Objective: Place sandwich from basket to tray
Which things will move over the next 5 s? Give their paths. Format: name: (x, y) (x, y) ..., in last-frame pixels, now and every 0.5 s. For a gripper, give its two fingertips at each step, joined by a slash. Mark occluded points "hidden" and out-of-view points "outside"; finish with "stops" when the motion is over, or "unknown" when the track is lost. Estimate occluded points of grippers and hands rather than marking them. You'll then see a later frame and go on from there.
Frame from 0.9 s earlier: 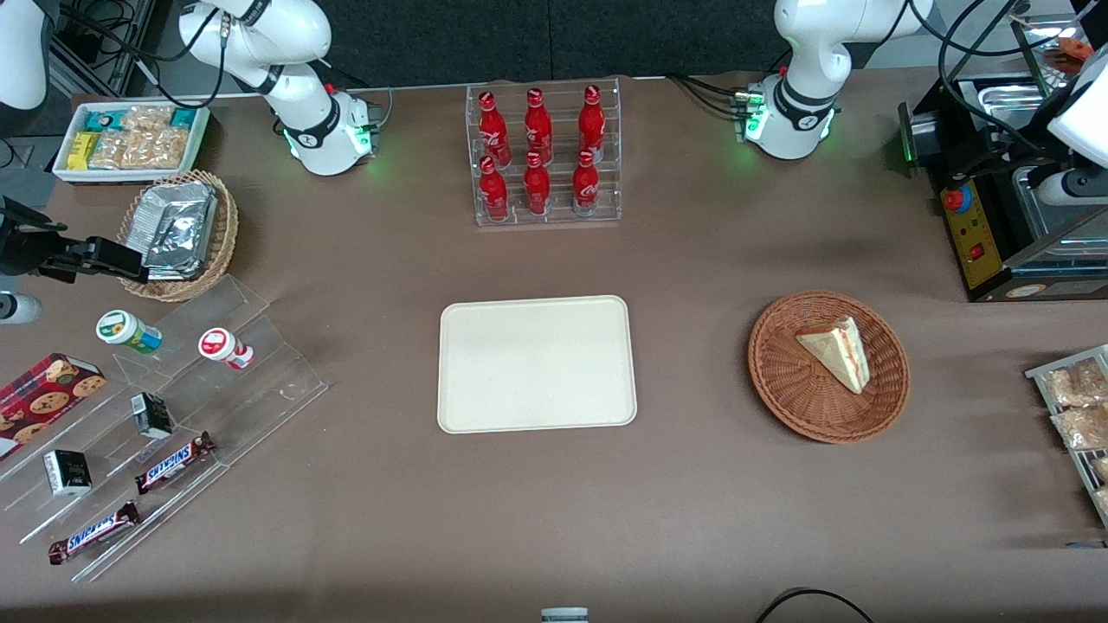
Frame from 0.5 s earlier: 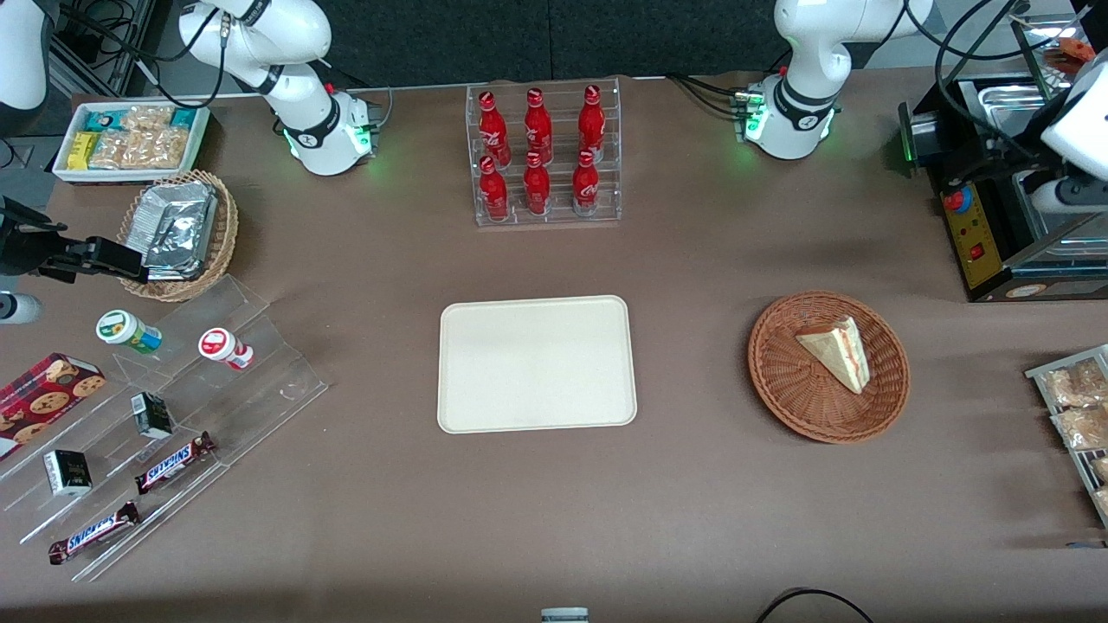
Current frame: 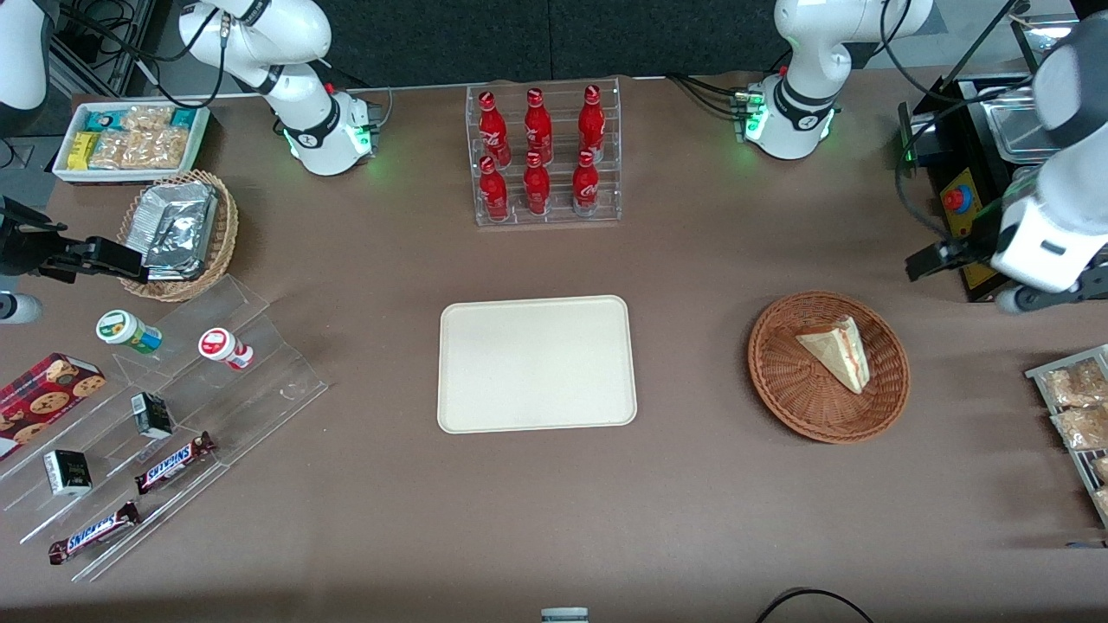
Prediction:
wrapped triangular sandwich: (838, 351) (838, 351) (838, 351) (838, 351) (838, 351) (838, 351) (838, 351) (833, 344) (791, 333) (679, 329) (588, 347)
gripper: (913, 274)/(973, 256) (875, 313)/(919, 285) (858, 325)/(893, 295) (846, 332)/(879, 304) (840, 340)/(870, 312) (828, 344)/(858, 316) (824, 339)/(840, 325) (830, 331)/(837, 325) (797, 298)/(805, 295) (669, 289)/(677, 287) (572, 322)/(580, 321)

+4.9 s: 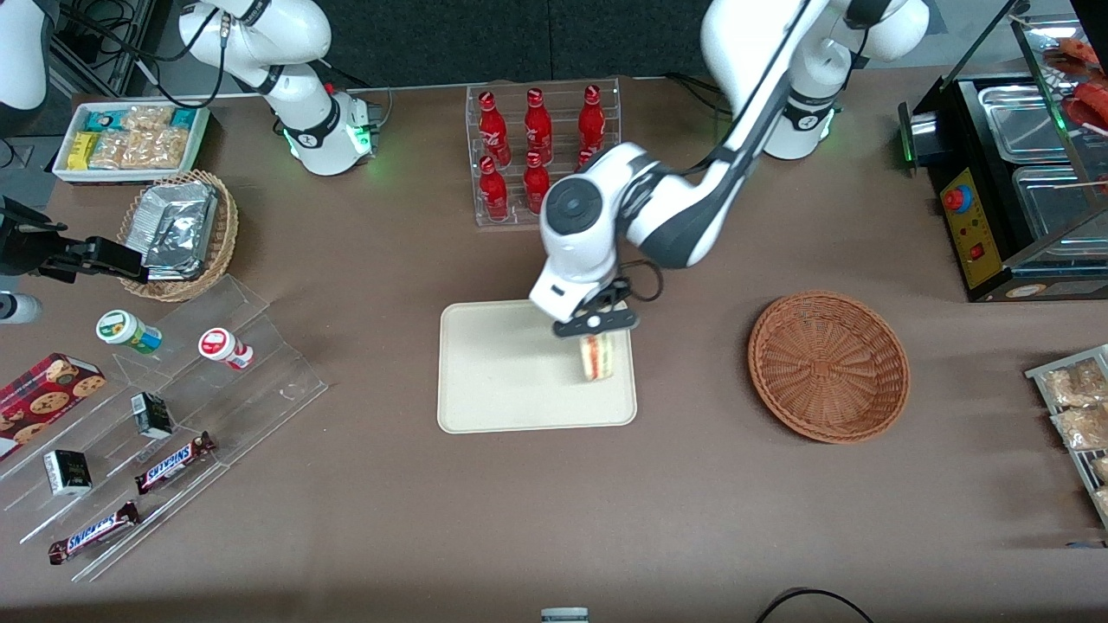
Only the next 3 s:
wrapped triangular sandwich: (596, 346) (566, 350) stops
gripper: (590, 313)/(597, 311) (553, 322)/(560, 322) (554, 322)/(561, 321) (550, 325)/(569, 323) (564, 326)/(616, 316) (679, 301)/(739, 280) (803, 265)/(872, 251)

